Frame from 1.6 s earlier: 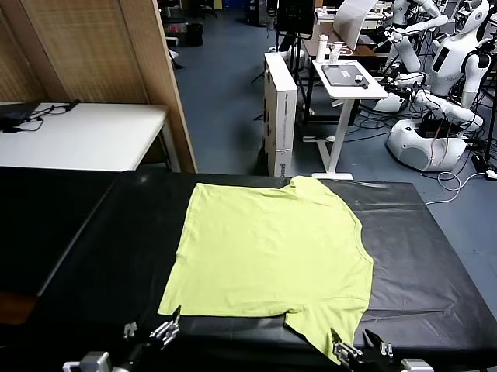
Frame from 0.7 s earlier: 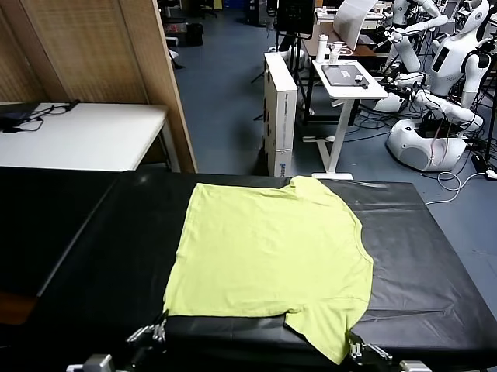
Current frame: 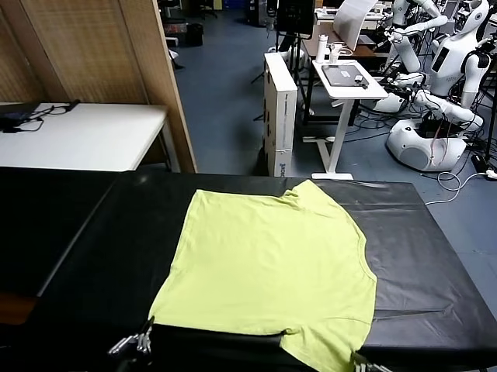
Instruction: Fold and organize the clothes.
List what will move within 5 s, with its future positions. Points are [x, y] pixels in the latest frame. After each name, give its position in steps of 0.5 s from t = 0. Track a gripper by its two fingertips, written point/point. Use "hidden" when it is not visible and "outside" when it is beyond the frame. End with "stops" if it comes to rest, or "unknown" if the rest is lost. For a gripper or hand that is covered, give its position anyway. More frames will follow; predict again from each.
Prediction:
lime green T-shirt: [273, 268] [273, 257] [273, 247] [272, 241] [272, 239] [272, 239] [272, 239] [272, 239] [270, 242] [261, 256] [254, 265]
left gripper: [151, 317]/[154, 316] [160, 290]/[163, 290] [168, 266]/[171, 266] [171, 253]/[173, 253] [169, 250]/[175, 250] [154, 253]/[177, 254] [151, 262]/[181, 262] [158, 273]/[186, 273] [170, 278]/[172, 277] [152, 291]/[154, 290] [137, 304]/[147, 303]
right gripper: [351, 353]/[354, 353] [350, 308]/[353, 308] [349, 269]/[351, 269] [347, 251]/[349, 251] [342, 248]/[348, 247] [340, 256]/[363, 254] [342, 270]/[371, 269] [346, 288]/[374, 288] [358, 292]/[361, 291] [355, 306]/[358, 305] [347, 312]/[356, 309]

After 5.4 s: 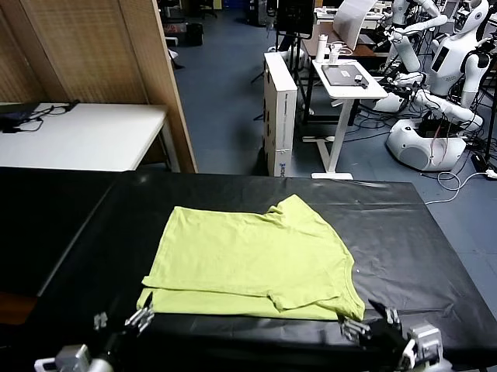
left gripper: [113, 294]/[152, 292] [141, 253]/[172, 253] [149, 225]/[175, 223] [159, 205]/[184, 206] [165, 202]/[188, 204] [169, 205]/[190, 208] [175, 210]/[188, 212] [180, 210]/[182, 212] [175, 215]/[177, 216] [164, 233]/[167, 234] [158, 251]/[161, 252]
right gripper: [336, 312]/[369, 300] [334, 248]/[364, 241] [318, 221]/[344, 216] [307, 217]/[331, 212] [301, 210]/[322, 206] [301, 212]/[321, 207] [304, 214]/[317, 209] [309, 211]/[312, 209] [314, 214]/[316, 212] [323, 227]/[326, 225] [329, 244]/[332, 243]

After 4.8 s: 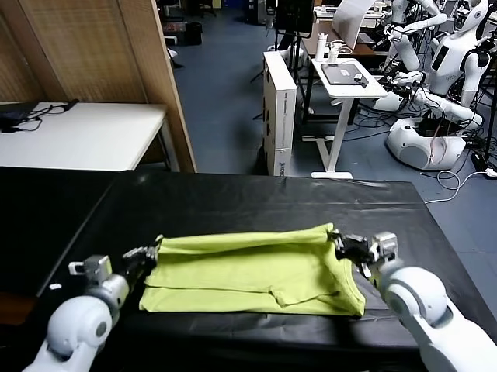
left gripper: [158, 244]/[161, 245] [158, 262]/[161, 262] [158, 281]/[162, 280] [134, 265]/[164, 265] [140, 251]/[169, 250] [146, 249]/[172, 247] [152, 247]/[164, 246] [153, 243]/[155, 243] [130, 251]/[160, 249] [134, 264]/[162, 262] [136, 269]/[161, 267]
right gripper: [329, 235]/[332, 233] [329, 258]/[332, 257] [329, 282]/[332, 281] [328, 255]/[353, 250] [334, 243]/[362, 241] [334, 246]/[356, 245] [340, 246]/[349, 245] [339, 245]/[342, 245] [336, 229]/[364, 226] [339, 233]/[370, 227] [340, 234]/[374, 227]

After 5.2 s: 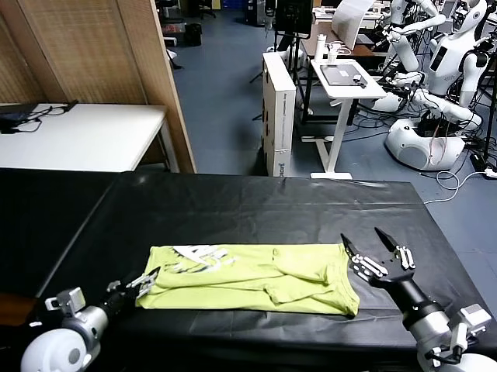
lime green T-shirt: [250, 277] [250, 277] [249, 278] [203, 276] [213, 275] [231, 275] [237, 276] stops
left gripper: [136, 269]/[161, 267] [141, 272]/[165, 268] [151, 273]/[158, 271] [103, 261]/[106, 261] [153, 260]/[156, 260] [229, 260]/[232, 259] [257, 263]/[259, 263] [266, 266]/[269, 265] [246, 265]/[267, 264] [209, 260]/[238, 256] [185, 258]/[219, 253]
right gripper: [340, 233]/[374, 227] [337, 233]/[370, 227] [336, 233]/[369, 226] [335, 234]/[367, 229] [341, 238]/[374, 233] [337, 262]/[371, 257] [334, 270]/[368, 264] [333, 272]/[367, 266] [315, 280]/[347, 268] [280, 292]/[307, 269] [258, 303]/[279, 275]

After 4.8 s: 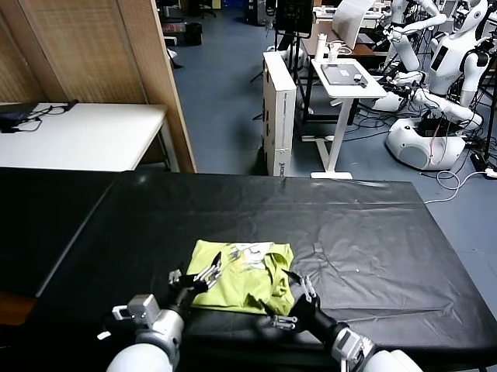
lime green T-shirt: [239, 277] [239, 277] [239, 277] [240, 278] [241, 279] [241, 279] [241, 279] [242, 279] [225, 276] [158, 264] [174, 268]
left gripper: [186, 257]/[221, 252] [183, 260]/[217, 255] [184, 262]/[218, 257] [184, 263]/[219, 259] [180, 258]/[215, 254] [172, 259]/[206, 253] [174, 271]/[205, 263] [186, 270]/[202, 265] [178, 264]/[182, 262] [113, 249]/[119, 249] [153, 252]/[167, 254]
right gripper: [259, 300]/[283, 270] [255, 308]/[273, 282] [262, 303]/[269, 295] [275, 305]/[278, 303] [286, 298]/[302, 283] [311, 274]/[340, 258] [309, 273]/[341, 257] [308, 275]/[339, 258] [307, 276]/[338, 259] [305, 279]/[336, 264] [294, 283]/[324, 271]

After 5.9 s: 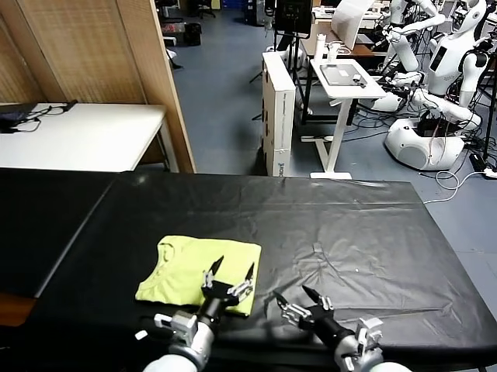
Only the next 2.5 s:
lime green T-shirt: [202, 274] [202, 274] [202, 274] [225, 274] [241, 274] [243, 274]
left gripper: [224, 256]/[254, 262] [168, 245]/[210, 254] [131, 243]/[178, 252] [115, 249]/[163, 257] [106, 266]/[153, 272] [99, 289]/[140, 291]
right gripper: [273, 291]/[302, 285] [255, 285]/[279, 282] [250, 281]/[261, 280] [274, 274]/[278, 274] [304, 271]/[317, 270] [328, 273]/[356, 268]

